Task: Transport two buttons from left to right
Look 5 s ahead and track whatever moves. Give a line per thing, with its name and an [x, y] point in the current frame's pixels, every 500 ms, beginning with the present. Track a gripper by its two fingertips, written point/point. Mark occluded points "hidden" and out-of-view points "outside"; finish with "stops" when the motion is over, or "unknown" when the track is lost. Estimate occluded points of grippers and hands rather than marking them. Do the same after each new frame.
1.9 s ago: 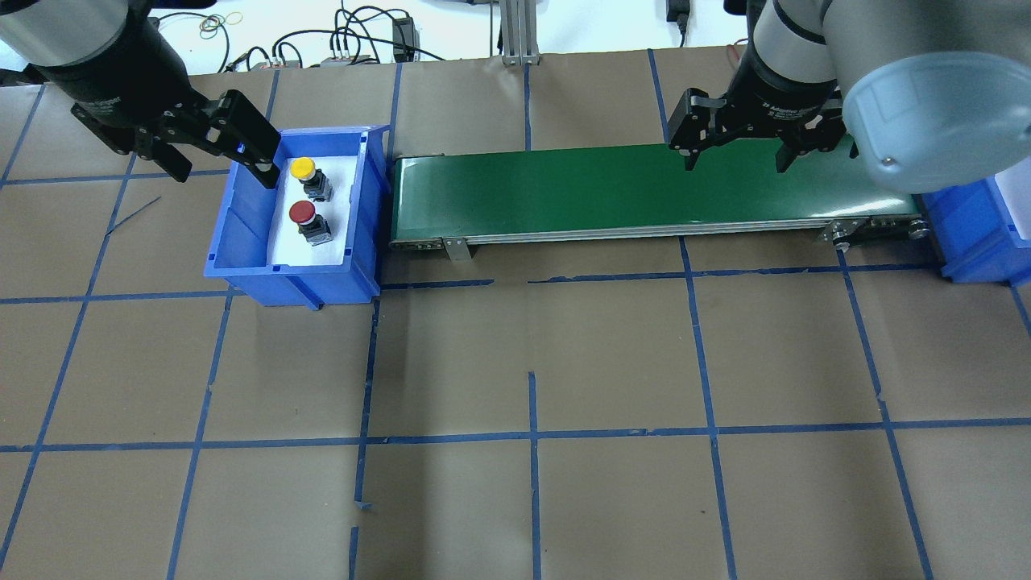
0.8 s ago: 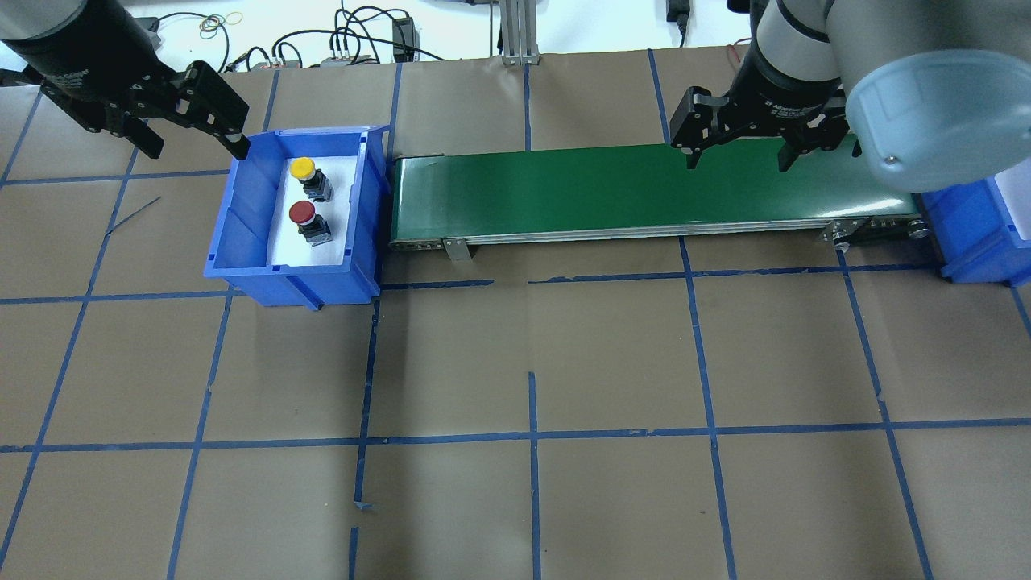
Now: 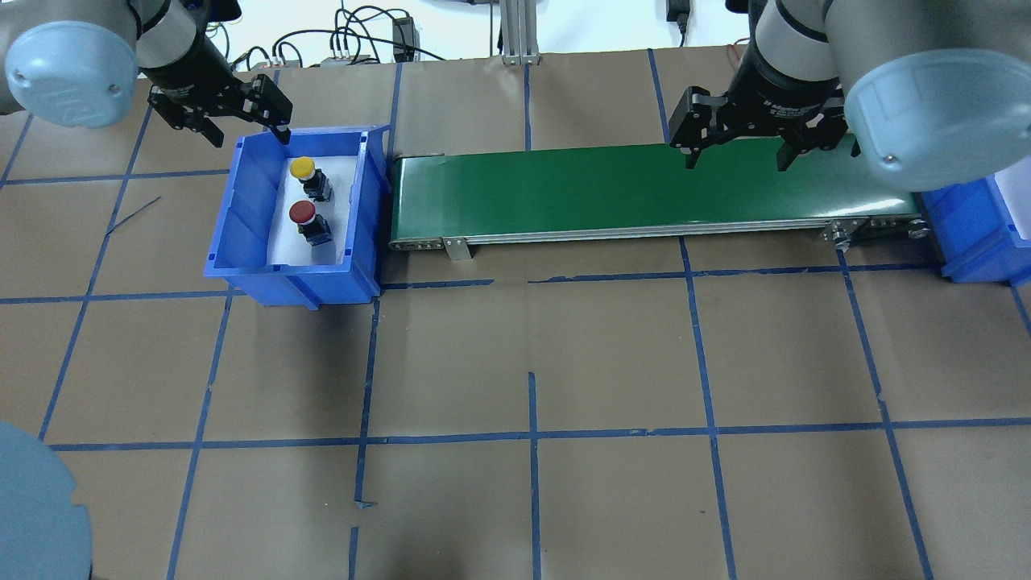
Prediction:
yellow push button: [309, 179] [309, 179] [309, 179] [309, 179] [309, 179] [309, 178] [293, 155] [308, 126] [374, 124] [448, 150] [465, 168]
robot's left gripper: [223, 142]/[284, 139] [244, 148]/[301, 143] [267, 159]/[320, 150] [275, 171]/[328, 160] [278, 175]/[330, 165] [290, 177]/[324, 170] [280, 154]/[305, 150] [280, 119]/[309, 117] [355, 117]/[385, 113] [433, 148]/[461, 142] [452, 166]/[478, 160]

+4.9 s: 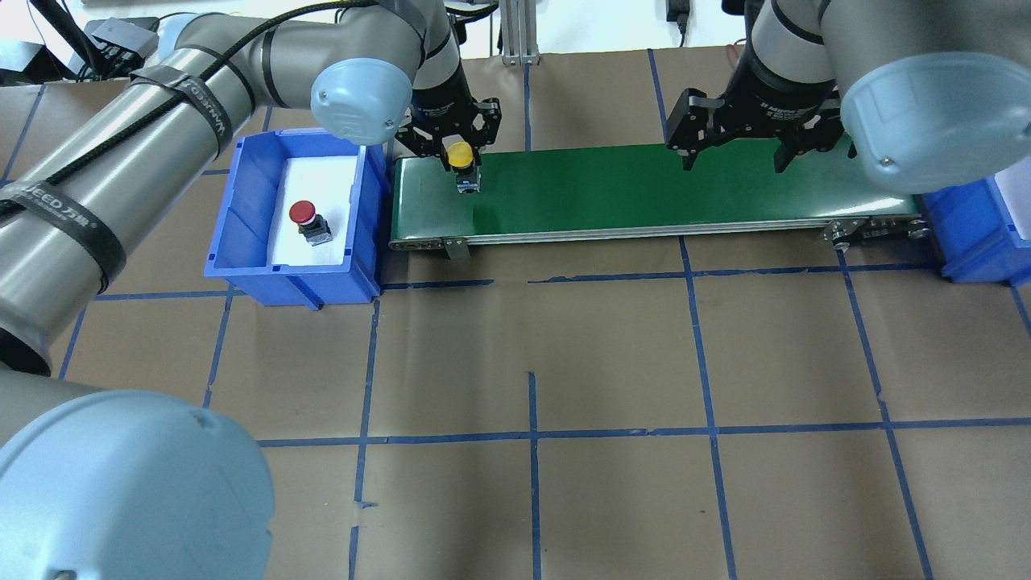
yellow push button: [464, 168] [468, 169] [476, 172] [484, 174] [492, 172] [502, 172] [512, 172] [520, 171] [529, 171] [538, 170] [548, 169]
robot's left gripper: [450, 164]/[476, 159] [455, 167]/[480, 162] [441, 165]/[489, 155] [403, 133]/[463, 124] [301, 110]/[363, 99] [271, 129]/[331, 117] [271, 142]/[332, 131] [271, 147]/[331, 136] [270, 149]/[331, 138] [267, 167]/[327, 156] [270, 202]/[328, 191]

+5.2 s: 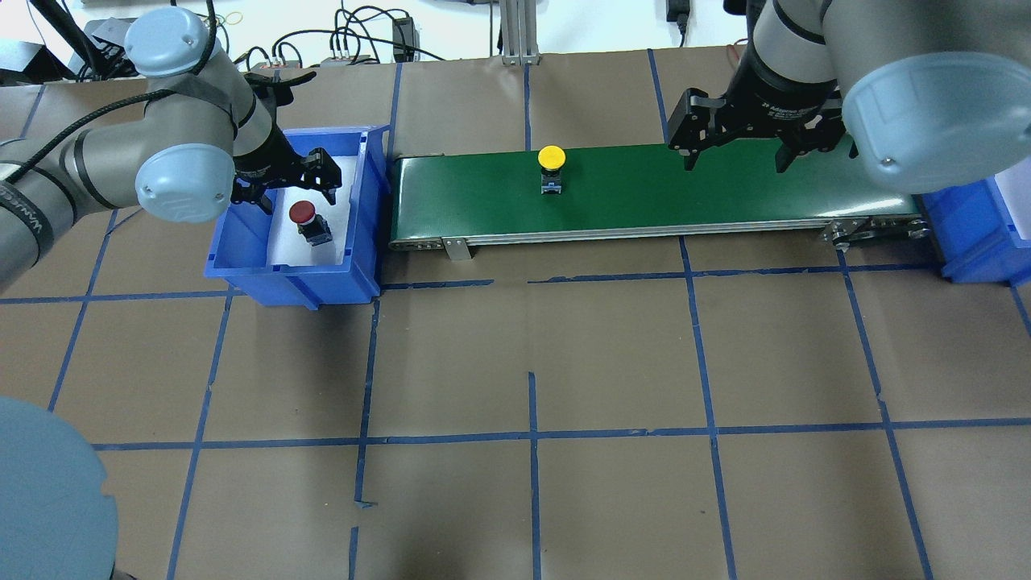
yellow push button: [551, 169] [561, 169] [571, 169] [580, 169] [589, 168] [598, 168] [606, 167] [615, 166] [624, 166] [632, 166] [641, 166]
red push button: [309, 222] [309, 222] [309, 222] [311, 207] [313, 177] [316, 147] [368, 155] [408, 162] [421, 165] [432, 170] [441, 172]
robot's left gripper: [273, 209]/[331, 199] [279, 213]/[335, 208] [281, 214]/[335, 210] [294, 211]/[319, 209] [264, 174]/[291, 171] [295, 140]/[325, 134] [368, 145]/[396, 137] [396, 159]/[422, 152] [408, 159]/[434, 152] [406, 159]/[437, 150] [388, 152]/[446, 138]

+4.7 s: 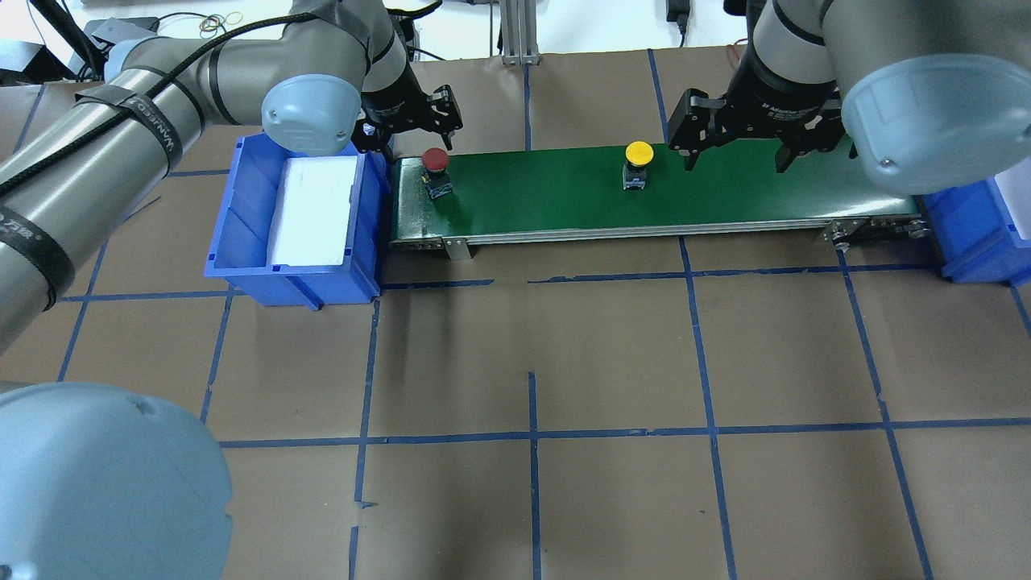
yellow push button: [636, 166] [646, 165] [656, 165] [665, 164] [675, 163] [685, 163] [694, 163] [704, 162] [713, 161] [723, 161] [733, 160]
red push button: [437, 172] [444, 172] [452, 172] [461, 172] [470, 172] [480, 172] [490, 171] [499, 171] [508, 171] [518, 171] [528, 170]
robot's left gripper: [395, 158]/[445, 144] [375, 140]/[436, 127] [296, 141]/[365, 128] [220, 160]/[295, 141] [205, 164]/[282, 144] [193, 157]/[273, 136] [175, 145]/[261, 123] stops
robot's right gripper: [691, 163]/[774, 166] [690, 163]/[774, 165] [691, 162]/[774, 165] [723, 135]/[804, 142] [788, 98]/[862, 103] [806, 92]/[873, 94] [808, 108]/[873, 107] [805, 113]/[869, 113] [802, 111]/[866, 112] [799, 110]/[862, 113] [797, 120]/[860, 123]

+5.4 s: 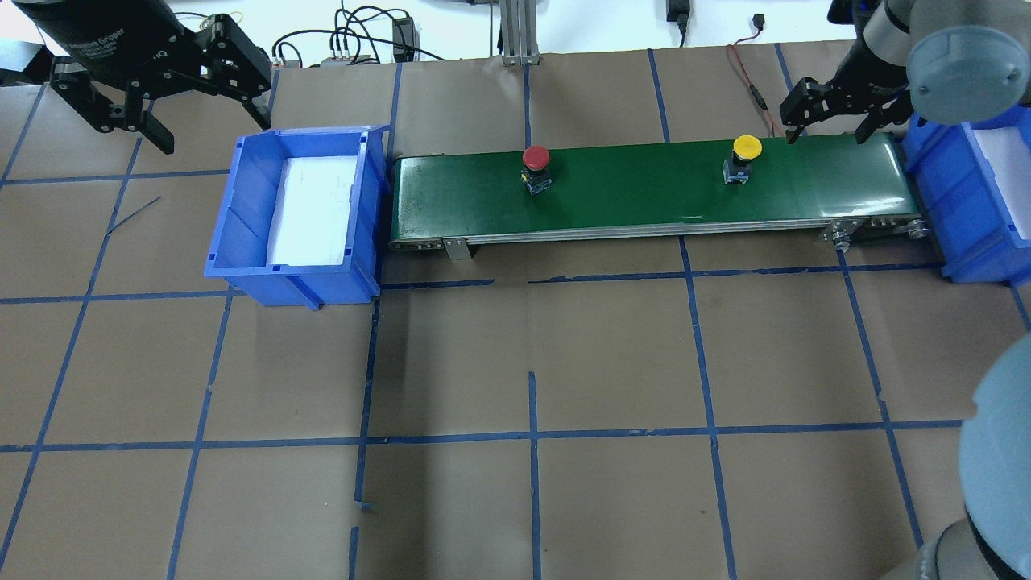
yellow push button: [741, 160] [750, 160] [758, 158] [768, 158] [777, 158] [786, 156] [796, 156] [804, 156] [814, 156] [823, 155] [832, 155]
red push button: [536, 169] [545, 169] [554, 169] [563, 168] [571, 168] [580, 168] [589, 167] [598, 166] [607, 166] [617, 166] [626, 165]
robot's right gripper: [792, 137]/[856, 137] [790, 156]/[847, 139] [800, 164]/[838, 129] [830, 171]/[844, 125] [836, 178]/[833, 130] [837, 179]/[832, 131] [839, 178]/[835, 129] stops

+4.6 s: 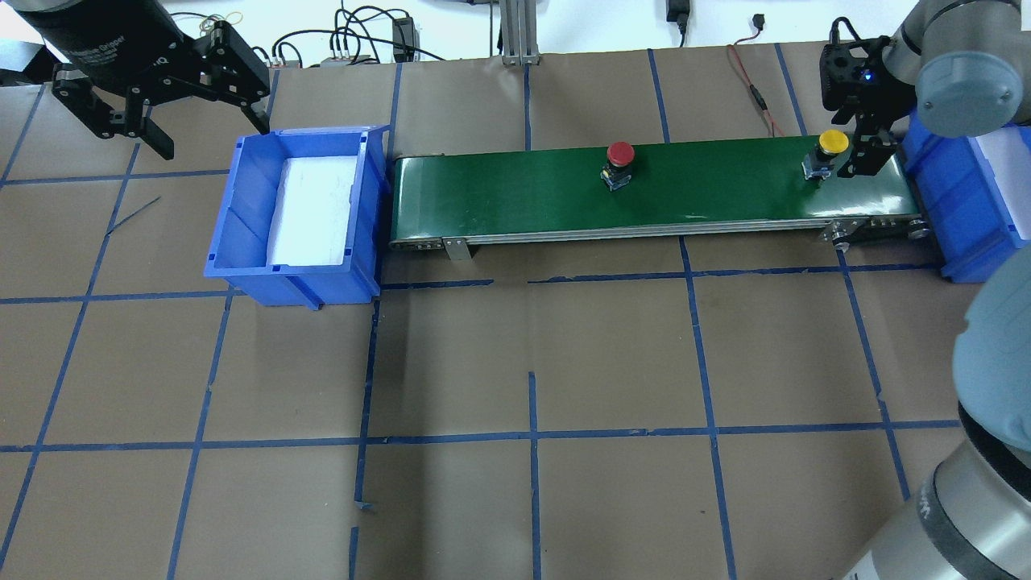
yellow push button: [825, 155] [834, 155] [843, 155] [870, 138] [923, 108] [1028, 124] [1029, 171] [1029, 193] stops
red push button: [619, 166] [628, 165] [637, 165] [645, 164] [652, 164] [660, 163] [671, 163] [679, 163] [687, 162] [696, 162] [705, 161]
robot's right gripper: [843, 173]/[839, 124] [842, 173]/[838, 124] [845, 171]/[841, 133] [860, 160]/[858, 142] [939, 112]/[937, 92] outside outside outside outside outside [978, 147]/[960, 93]

